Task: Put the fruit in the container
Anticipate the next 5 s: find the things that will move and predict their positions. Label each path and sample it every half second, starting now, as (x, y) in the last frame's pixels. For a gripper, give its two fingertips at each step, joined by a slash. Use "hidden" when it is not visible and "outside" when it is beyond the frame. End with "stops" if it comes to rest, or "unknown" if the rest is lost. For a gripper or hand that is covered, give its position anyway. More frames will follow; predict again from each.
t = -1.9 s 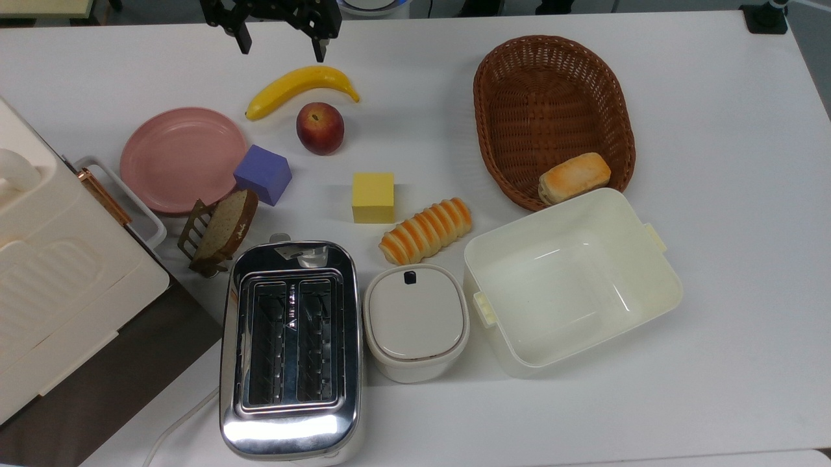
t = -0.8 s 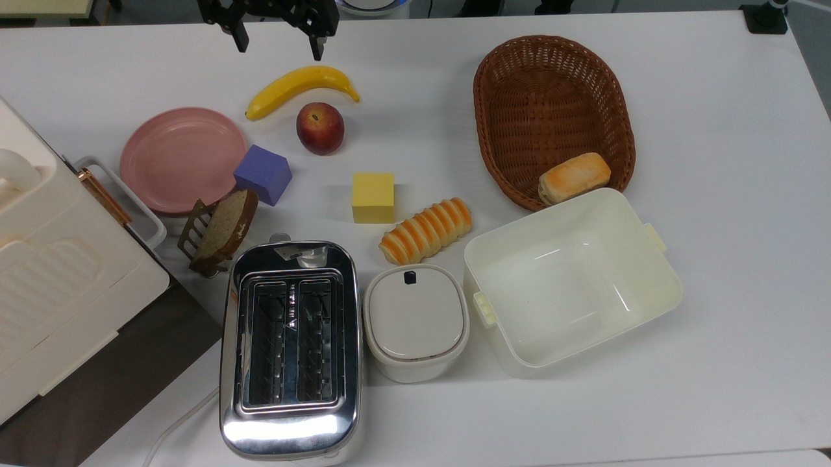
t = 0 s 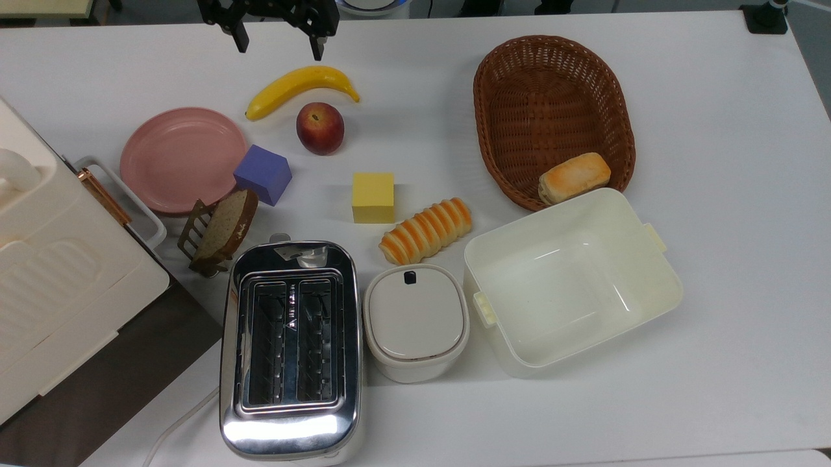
gripper: (248, 48)/(317, 56) (248, 49)/(317, 57) (250, 49)/(318, 56) (256, 39)/(320, 47) (252, 31)/(315, 40) (251, 46)/(312, 56) (264, 62)/(321, 72) (272, 82)/(325, 92) (284, 100)/(338, 108) (293, 115)/(346, 120) (293, 117)/(346, 121)

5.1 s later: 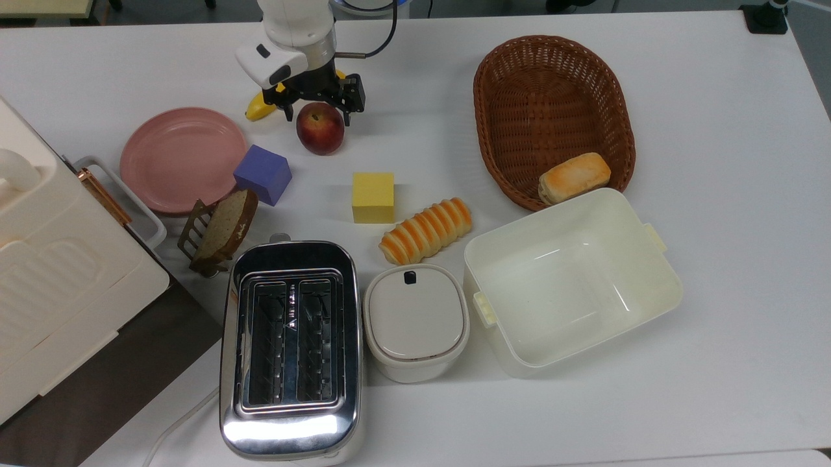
red apple: (319, 128) (319, 129) (316, 131) (301, 116) (408, 147) (486, 209) (510, 230) (515, 247) (514, 254) (519, 315) (545, 335)
gripper: (293, 117)/(345, 122) (293, 123)/(344, 127) (294, 128)/(338, 132) (274, 112)/(325, 121) (374, 140)/(433, 146) (458, 208)/(516, 211) (481, 229)/(539, 228) (489, 253)/(541, 250) (491, 255)/(543, 251) (487, 254)/(544, 251) (474, 248)/(534, 248)

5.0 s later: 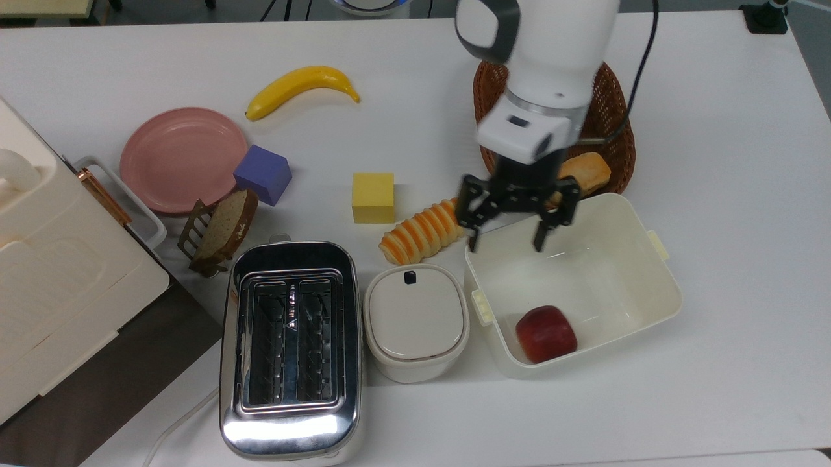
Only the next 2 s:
gripper: (476, 249)/(536, 249) (368, 129)/(437, 149) (292, 35)/(362, 56) (229, 15)/(299, 31) (252, 24)/(321, 33)

